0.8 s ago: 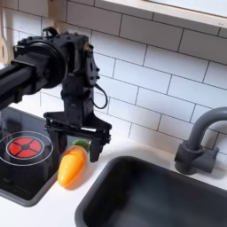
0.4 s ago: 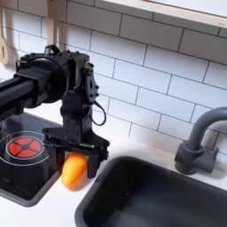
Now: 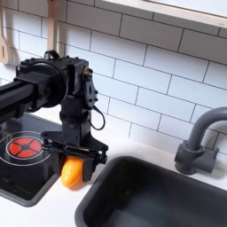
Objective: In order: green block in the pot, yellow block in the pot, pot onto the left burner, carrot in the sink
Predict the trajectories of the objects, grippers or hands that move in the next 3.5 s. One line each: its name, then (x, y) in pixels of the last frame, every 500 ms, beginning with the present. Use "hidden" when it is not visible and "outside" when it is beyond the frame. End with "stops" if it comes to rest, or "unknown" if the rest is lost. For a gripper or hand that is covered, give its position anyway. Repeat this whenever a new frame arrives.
orange toy carrot: (74, 166) (117, 171) (146, 185) (146, 212) (140, 224) (140, 224) stops
gripper: (77, 171) (117, 173) (146, 193) (147, 219) outside outside (141, 219) (135, 189)

